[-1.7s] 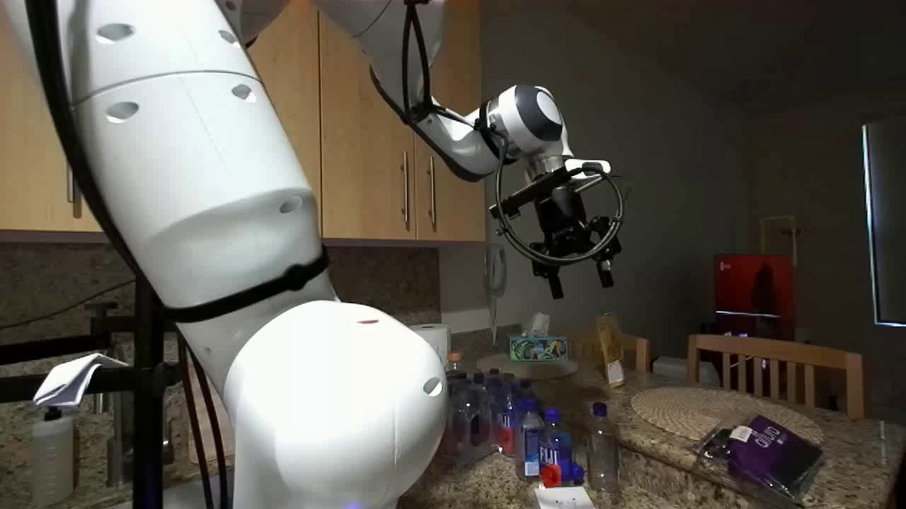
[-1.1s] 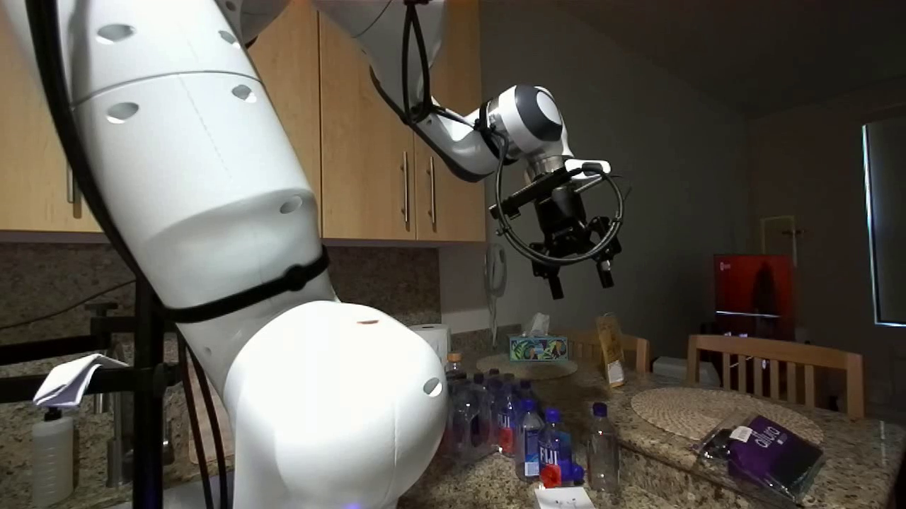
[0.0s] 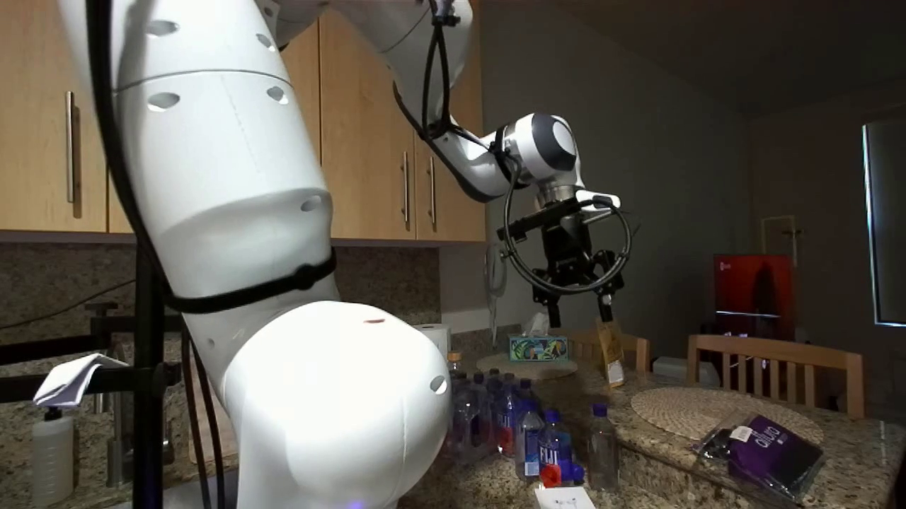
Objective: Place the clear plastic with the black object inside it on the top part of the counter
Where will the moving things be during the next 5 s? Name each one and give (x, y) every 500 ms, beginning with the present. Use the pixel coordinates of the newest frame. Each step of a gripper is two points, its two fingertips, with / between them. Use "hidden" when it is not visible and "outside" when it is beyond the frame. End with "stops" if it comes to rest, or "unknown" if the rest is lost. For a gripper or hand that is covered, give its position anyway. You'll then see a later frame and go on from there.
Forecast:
gripper: (606, 323)/(559, 329) (615, 408)/(565, 402) (617, 416)/(567, 409) (630, 468)/(582, 452) outside outside outside outside outside outside outside

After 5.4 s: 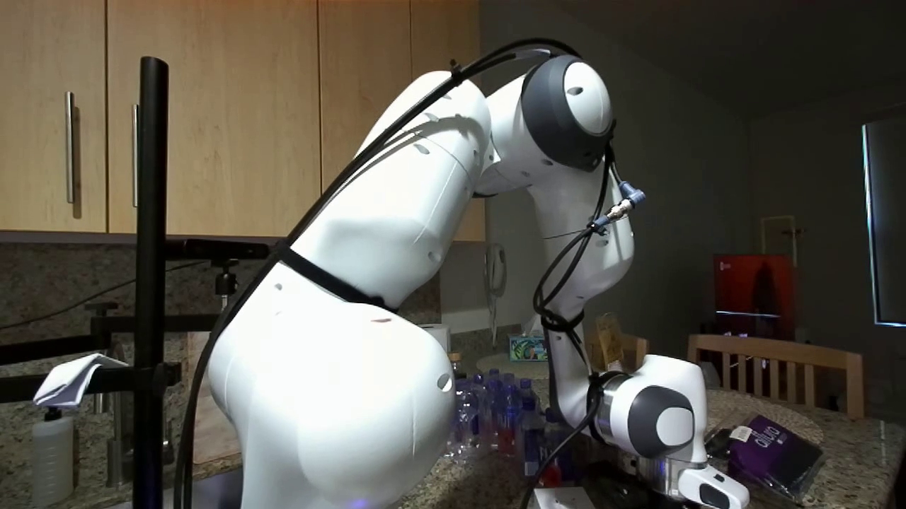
clear plastic bag with black object: hidden hidden hidden hidden hidden hidden hidden (690, 460) (684, 404) (680, 380) (680, 378)
gripper: outside outside outside outside outside outside (662, 481)/(660, 479) (683, 465)/(681, 464) (678, 393)/(676, 392) (663, 388)/(661, 387) (662, 385)/(661, 385)

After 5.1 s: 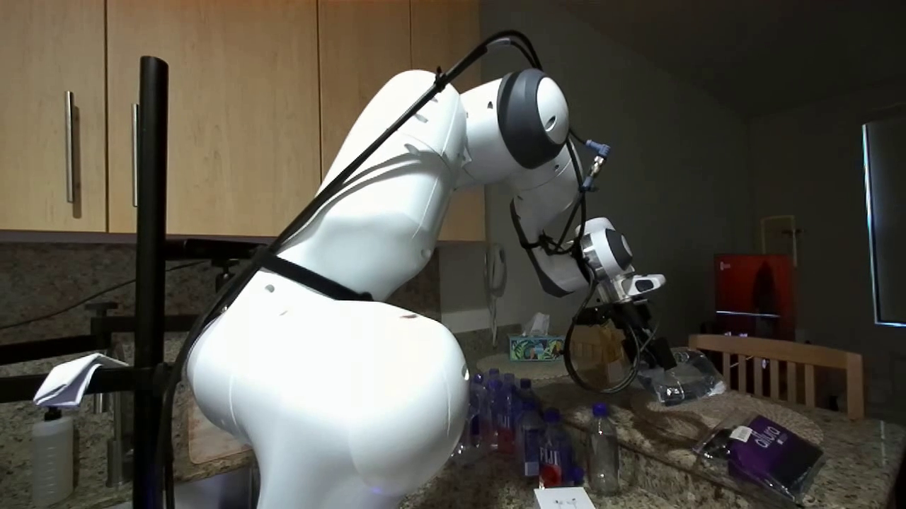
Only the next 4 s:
clear plastic bag with black object: (679, 378) (671, 367) (677, 381) (670, 403) (663, 411) (657, 417) stops
gripper: (661, 382)/(660, 382) (652, 372)/(651, 372) (663, 382)/(662, 382) (669, 378)/(660, 379) (672, 366)/(652, 368) (665, 351)/(638, 354) (661, 353)/(630, 354) (675, 389)/(643, 386) (674, 407)/(639, 404)

